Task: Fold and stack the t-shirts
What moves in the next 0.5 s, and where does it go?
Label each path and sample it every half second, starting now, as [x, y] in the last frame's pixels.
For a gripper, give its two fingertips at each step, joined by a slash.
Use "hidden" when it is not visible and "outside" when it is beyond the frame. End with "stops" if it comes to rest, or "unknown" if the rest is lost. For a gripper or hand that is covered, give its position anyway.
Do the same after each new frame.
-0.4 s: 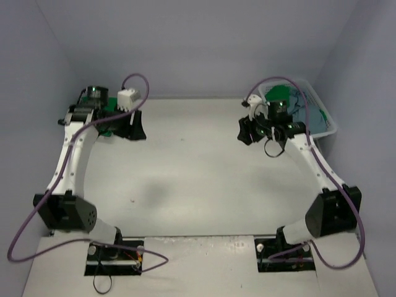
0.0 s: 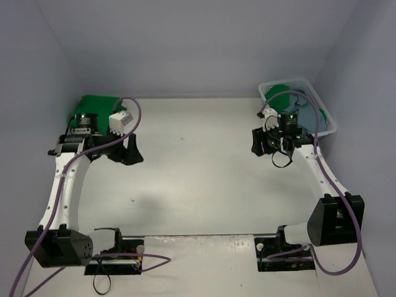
robot's left gripper: [131, 156]/[142, 161] [123, 154]/[136, 158]

